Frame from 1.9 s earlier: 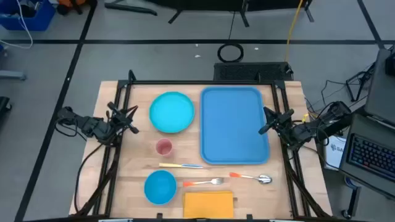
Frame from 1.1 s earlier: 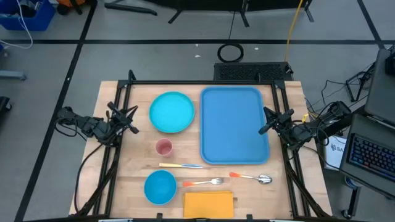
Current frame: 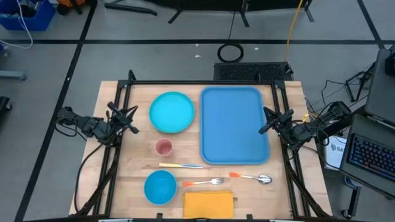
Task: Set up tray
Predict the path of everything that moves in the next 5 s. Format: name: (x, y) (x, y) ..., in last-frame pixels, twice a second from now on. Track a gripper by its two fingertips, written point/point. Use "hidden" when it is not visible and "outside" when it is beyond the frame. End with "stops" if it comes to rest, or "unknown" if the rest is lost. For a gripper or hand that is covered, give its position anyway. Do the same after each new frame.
robot's left gripper: (137, 105)/(138, 106) (137, 105)/(138, 106) (137, 105)/(138, 106) (137, 105)/(138, 106) (139, 107)/(140, 108) (140, 108)/(141, 109) (143, 110)/(143, 111) (145, 115)/(146, 116) (148, 124)/(148, 125) stops
robot's right gripper: (264, 108)/(264, 108) (259, 111)/(259, 111) (259, 111)/(259, 111) (259, 111)/(259, 111) (254, 117)/(254, 117) (255, 112)/(255, 112) (249, 117)/(249, 117) (243, 123)/(243, 123) (237, 128)/(237, 128) (219, 133)/(219, 132) (204, 132)/(203, 125)

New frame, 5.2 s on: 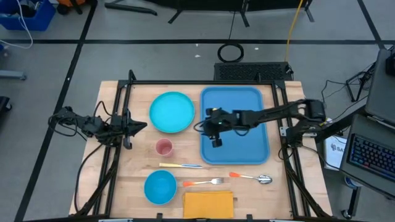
teal plate: (172, 112) (172, 112) (172, 112) (172, 112) (173, 111) (179, 106) (178, 105) (181, 99) (190, 94) (204, 97) (217, 105)
robot's right gripper: (201, 133)/(199, 126) (191, 131)/(189, 124) (190, 126)/(188, 120) (188, 128)/(186, 122) (188, 128)/(186, 123) (187, 126)/(187, 125) (186, 125)/(186, 125) (187, 119)/(187, 119) (193, 115)/(193, 115) (203, 119)/(203, 119) (213, 126)/(213, 126)

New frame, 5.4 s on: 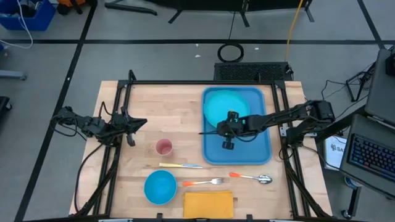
teal plate: (226, 110) (233, 116) (237, 117) (236, 119) (236, 121) (237, 121) (237, 123) (236, 124) (236, 126) stops
robot's right gripper: (222, 130)/(222, 129) (227, 136)/(227, 136) (229, 137)/(229, 137) (229, 140)/(229, 140) (230, 144)/(230, 144) (230, 146)/(230, 145) (230, 145)/(230, 145) (229, 148)/(230, 147) (229, 150)/(229, 149) (228, 151)/(229, 147) (224, 151)/(225, 146)

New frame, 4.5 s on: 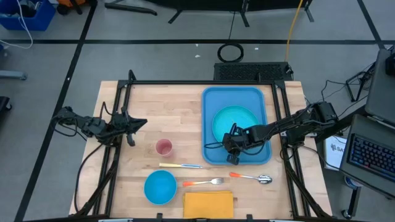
pink cup: (164, 147) (164, 147) (164, 147) (164, 147) (164, 147) (164, 147) (164, 147) (165, 147) (165, 147) (168, 144) (170, 141)
robot's right gripper: (228, 151)/(229, 147) (224, 151)/(225, 146) (207, 153)/(206, 148) (196, 155)/(193, 150) (182, 157)/(179, 153) (174, 156)/(171, 152) (171, 154)/(168, 150) (173, 155)/(169, 150) (172, 153)/(169, 150) (171, 152)/(171, 152) (172, 149)/(172, 149)

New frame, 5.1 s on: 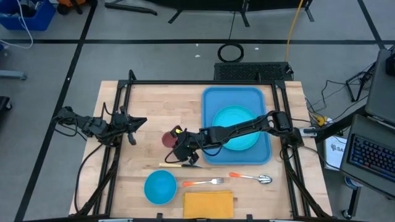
pink cup: (170, 140) (186, 132) (206, 131) (234, 131) (251, 138) (261, 148) (265, 149) stops
robot's right gripper: (173, 147)/(173, 147) (187, 141)/(187, 141) (205, 141)/(205, 141) (231, 140)/(231, 140) (249, 144)/(249, 144) (257, 152)/(257, 152) (261, 153)/(261, 153) stops

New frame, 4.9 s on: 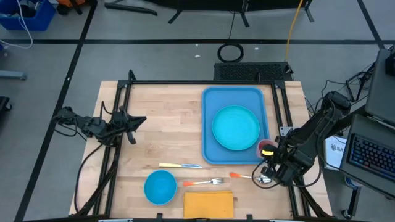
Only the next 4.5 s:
robot's right gripper: (262, 154)/(263, 153) (261, 154)/(263, 150) (260, 150)/(261, 147) (251, 143)/(252, 139) (233, 158)/(232, 154) (231, 163)/(230, 159) (209, 172)/(207, 169) (190, 182)/(188, 179) (182, 186)/(180, 184) (178, 191)/(173, 188)

